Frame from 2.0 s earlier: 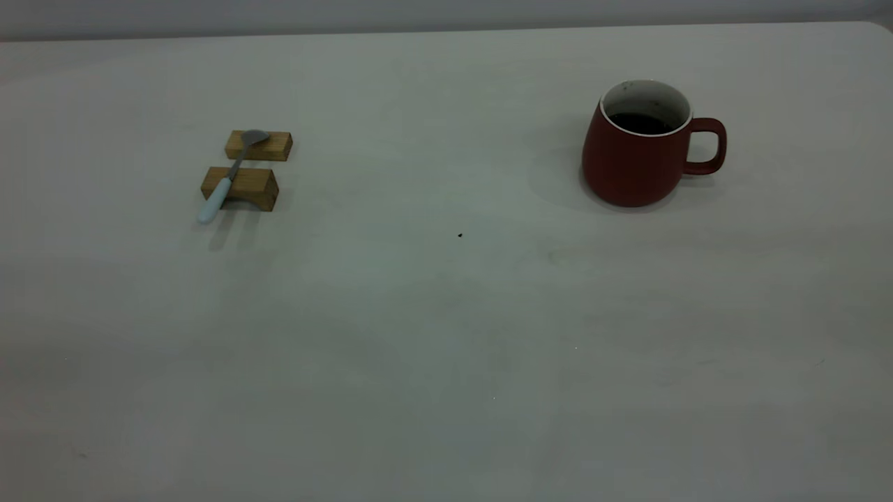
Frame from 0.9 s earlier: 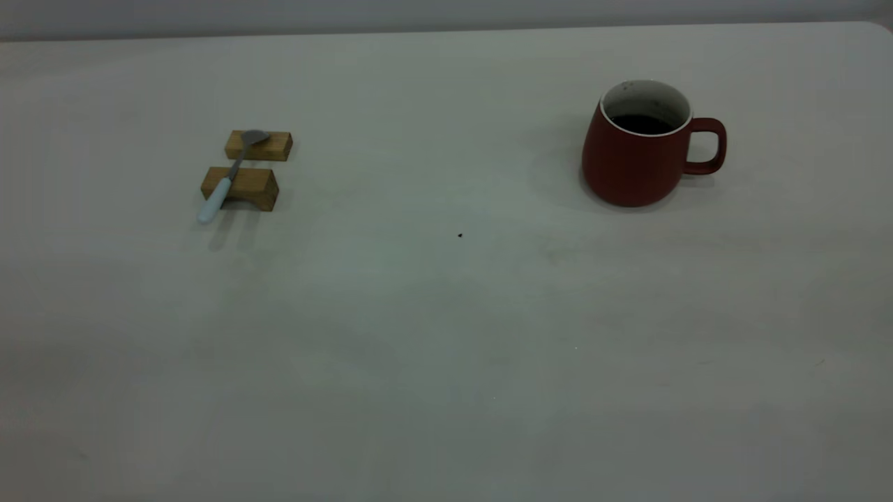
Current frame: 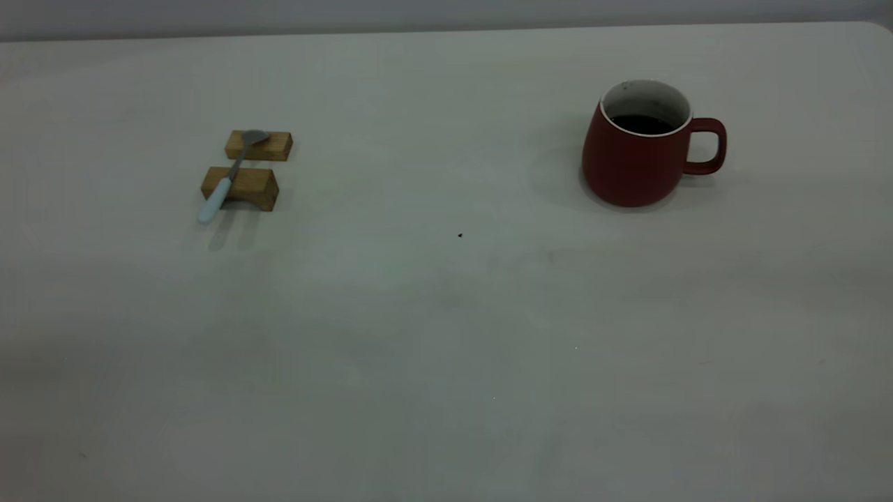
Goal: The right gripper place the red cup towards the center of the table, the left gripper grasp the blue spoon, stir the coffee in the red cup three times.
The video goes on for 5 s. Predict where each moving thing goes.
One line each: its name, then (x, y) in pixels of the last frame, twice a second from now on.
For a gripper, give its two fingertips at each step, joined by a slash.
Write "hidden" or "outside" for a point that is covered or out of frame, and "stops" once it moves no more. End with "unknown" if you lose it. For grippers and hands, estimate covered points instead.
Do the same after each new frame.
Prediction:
red cup: (646, 144) (646, 144) (646, 144) (646, 144) (635, 144) (588, 147) (499, 151) (454, 154) stops
robot's right gripper: outside outside (796, 63)/(846, 31) (754, 130)/(756, 83) (720, 155)/(717, 112) (649, 169)/(646, 125) (542, 178)/(540, 133) (494, 169)/(495, 125) (469, 54)/(487, 41) (740, 5)/(818, 5) outside

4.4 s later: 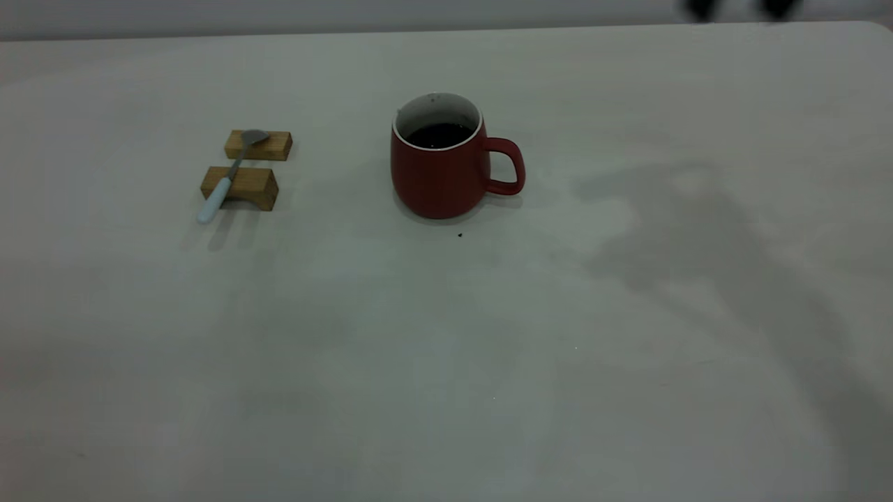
robot's left gripper: outside outside outside outside outside outside outside outside (33, 145)/(99, 142) (165, 183)/(219, 181) (192, 225)/(241, 223)
robot's right gripper: (701, 8)/(774, 8) outside outside outside outside stops

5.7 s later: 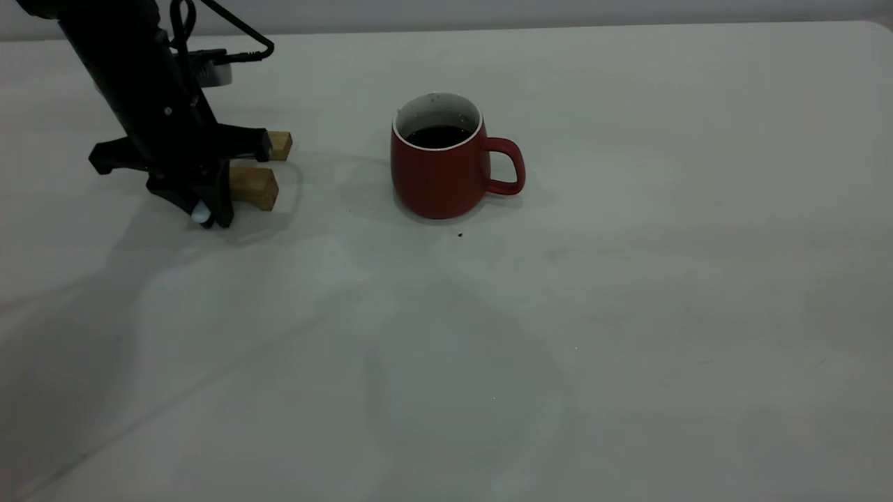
blue-handled spoon: (227, 176) (268, 71) (385, 3) (430, 31) (475, 60) (481, 34) (465, 44) (457, 56) (441, 84) (447, 92) (452, 88)
robot's left gripper: (214, 222)/(226, 222) (277, 100)/(289, 95) outside outside (514, 19)/(511, 12) outside (482, 27)/(481, 23) outside (477, 52)/(475, 47) (459, 77)/(456, 71) (517, 102)/(515, 96)

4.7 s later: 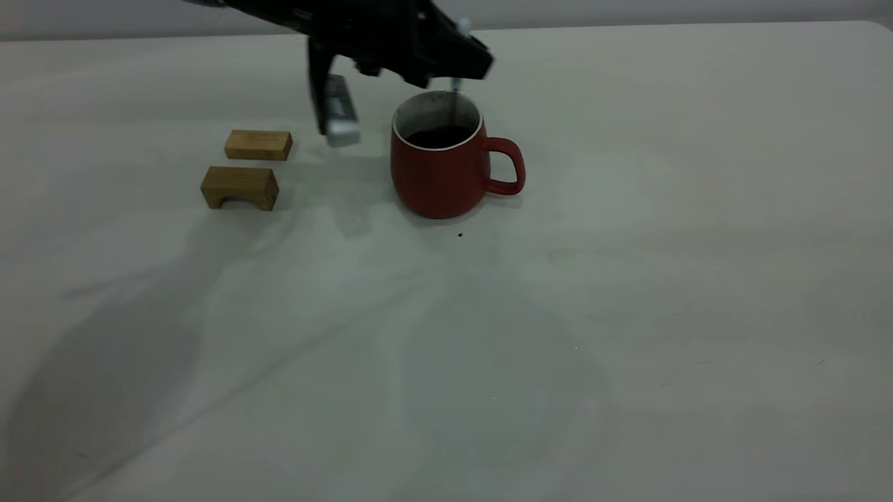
blue-handled spoon: (455, 88) (449, 89) (455, 95) (450, 100) (415, 87) (430, 91) (453, 105) (466, 113) stops
robot's left gripper: (494, 79)/(490, 73) (485, 111)/(483, 104) (507, 75)/(504, 68) (478, 106)/(477, 100) (447, 73)/(445, 68) (448, 101)/(447, 87) (358, 68)/(394, 15) outside outside outside outside

